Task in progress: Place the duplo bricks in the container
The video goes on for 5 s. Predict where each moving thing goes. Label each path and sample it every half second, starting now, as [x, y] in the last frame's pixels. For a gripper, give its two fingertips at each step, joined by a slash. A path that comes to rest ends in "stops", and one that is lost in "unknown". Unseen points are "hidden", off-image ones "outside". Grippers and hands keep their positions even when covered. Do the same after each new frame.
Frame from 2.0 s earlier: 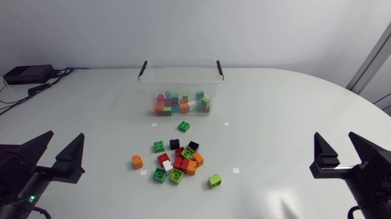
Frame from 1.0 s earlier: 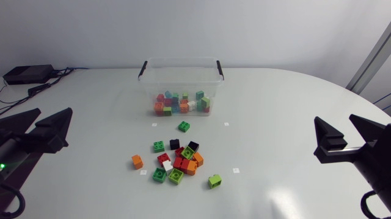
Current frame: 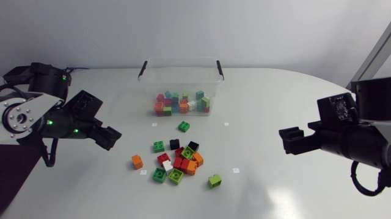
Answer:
orange duplo brick: [137, 162] [137, 162] [137, 162] [137, 162] [139, 163] [143, 165] [147, 164] [150, 164] stops
lime green duplo brick: [214, 181] [214, 181] [214, 181] [214, 181] [214, 181] [214, 181] hidden hidden [214, 173] stops
robot's left gripper: [103, 126]/[122, 139] [113, 122]/[125, 138] [127, 149]/[133, 167] [133, 158]/[137, 174] [134, 163]/[137, 173] [140, 166]/[141, 172] [141, 160]/[144, 169] [141, 158]/[148, 177] [142, 157]/[152, 175] stops
robot's right gripper: [277, 136]/[307, 129] [262, 154]/[287, 143] [249, 162]/[271, 147] [239, 174]/[259, 154] [227, 180]/[244, 159] [213, 185]/[231, 166] [209, 193]/[227, 174] [212, 188]/[223, 177] [221, 183]/[227, 177] [215, 189]/[229, 169] [212, 192]/[222, 168]

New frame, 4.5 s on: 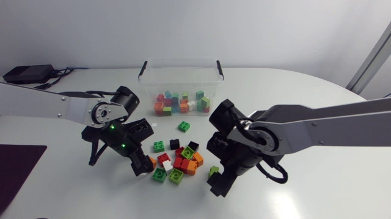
orange duplo brick: [151, 163] [151, 163] [151, 163] [151, 163] hidden [149, 162] [145, 140] [144, 113] [147, 92] [151, 71] [158, 82]
lime green duplo brick: [214, 173] [214, 173] [214, 173] [214, 167] [221, 162] [229, 150] [222, 115] [209, 97] [197, 98] [186, 98] [184, 99]
robot's left gripper: [142, 156]/[152, 174] [142, 156]/[152, 174] [142, 156]/[152, 174] [141, 158]/[153, 176] [144, 162]/[156, 176] [147, 166]/[152, 172] [136, 148]/[142, 154] [139, 111]/[146, 117] [139, 92]/[145, 97] [147, 71]/[152, 75] [138, 69]/[152, 77]
robot's right gripper: [215, 189]/[229, 169] [212, 192]/[222, 168] [213, 188]/[219, 171] [213, 176]/[216, 167] [221, 171]/[225, 162] [231, 169]/[236, 160] [221, 123]/[226, 116] [208, 89]/[214, 85] [198, 75]/[205, 71] [193, 74]/[212, 66] [194, 88]/[214, 77]

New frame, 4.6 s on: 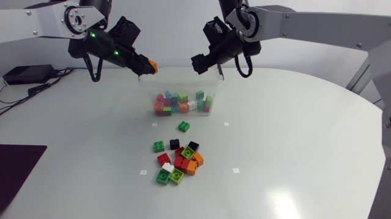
orange duplo brick: [152, 67] [159, 85] [167, 104] stops
green duplo brick: [159, 147] [159, 147] [159, 147] [159, 147] [159, 147] [159, 147] [159, 146] [158, 144] [157, 142] [157, 117] [158, 89]
robot's left gripper: [149, 70]/[155, 74] [134, 70]/[149, 79] [130, 102]/[141, 120] [142, 126]/[149, 147] [150, 138]/[155, 158] [154, 138]/[159, 157] [159, 139]/[162, 158] [162, 144]/[164, 156] [161, 146]/[162, 153] [157, 129]/[159, 137] [162, 87]/[165, 94]
robot's right gripper: [193, 72]/[212, 64] [197, 90]/[217, 78] [196, 131]/[215, 113] [190, 154]/[206, 133] [187, 167]/[202, 145] [184, 163]/[199, 142] [181, 159]/[195, 139] [184, 159]/[194, 144] [188, 150]/[193, 142] [195, 132]/[201, 125] [200, 91]/[207, 86]

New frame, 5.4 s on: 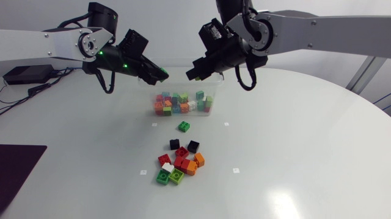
green duplo brick: [162, 73] [166, 63] [166, 72] [171, 104] stops
lime green duplo brick: [197, 75] [199, 70] [199, 72] [191, 97] stops
black duplo brick: [175, 144] [175, 144] [175, 144] [175, 144] [175, 144] [175, 144] [175, 144] [175, 144] [175, 144] [174, 143] [172, 136]
robot's left gripper: [164, 74]/[168, 79] [167, 63]/[172, 66] [165, 64]/[173, 69] [155, 55]/[170, 65] [154, 80]/[166, 97] [163, 104]/[169, 124] [167, 126]/[170, 145] [170, 134]/[172, 154] [174, 139]/[175, 158] [175, 139]/[177, 154] [176, 144]/[176, 151]
robot's right gripper: [195, 75]/[203, 71] [197, 69]/[204, 66] [197, 72]/[205, 69] [193, 67]/[212, 60] [201, 79]/[219, 68] [193, 111]/[208, 94] [193, 136]/[204, 118] [195, 156]/[204, 138] [193, 159]/[201, 141] [192, 154]/[198, 141] [194, 153]/[197, 147]

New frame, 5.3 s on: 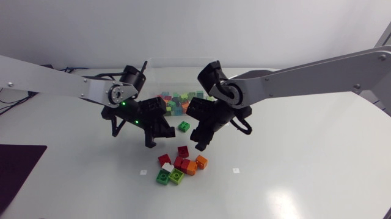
black duplo brick: [170, 132] [164, 98] [162, 71] [166, 81] [168, 99] [167, 103] stops
black duplo brick: [195, 136] [200, 107] [201, 75] [200, 64] [192, 81] [187, 93] stops
robot's left gripper: [171, 132]/[171, 138] [162, 106]/[163, 112] [163, 66]/[167, 71] [163, 61]/[167, 65] [158, 58]/[171, 68] [144, 65]/[159, 79] [144, 98]/[154, 117] [148, 128]/[152, 151] [153, 151]/[154, 175] [159, 151]/[161, 174] [163, 149]/[166, 172]
robot's right gripper: [195, 143]/[198, 136] [199, 120]/[203, 114] [197, 75]/[203, 71] [197, 70]/[204, 66] [194, 73]/[206, 67] [196, 71]/[214, 62] [203, 82]/[222, 71] [201, 110]/[218, 96] [201, 137]/[216, 121] [200, 155]/[213, 137] [200, 168]/[212, 149]

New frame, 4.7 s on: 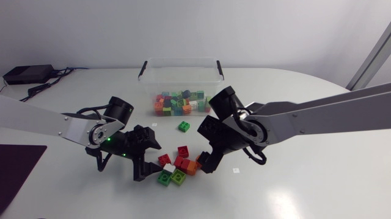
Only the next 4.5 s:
red duplo brick: [164, 160] [164, 160] [166, 154] [162, 147] [155, 124] [156, 89] [161, 70] [166, 74] [171, 82] [176, 90]
orange duplo brick: [201, 162] [201, 162] [200, 161] hidden [203, 127] [204, 95] [202, 72] [200, 77] [198, 87] [196, 98]
robot's left gripper: [161, 151]/[163, 174] [165, 149]/[167, 171] [169, 153]/[170, 162] [165, 146]/[166, 154] [156, 128]/[159, 136] [156, 87]/[160, 93] [162, 69]/[166, 74] [164, 64]/[169, 67] [162, 63]/[173, 71] [142, 58]/[157, 71]
robot's right gripper: [200, 164]/[212, 146] [201, 173]/[212, 155] [199, 169]/[205, 157] [200, 168]/[204, 161] [202, 139]/[206, 132] [203, 98]/[209, 93] [200, 75]/[206, 72] [197, 70]/[203, 68] [194, 67]/[206, 62] [193, 65]/[211, 55]

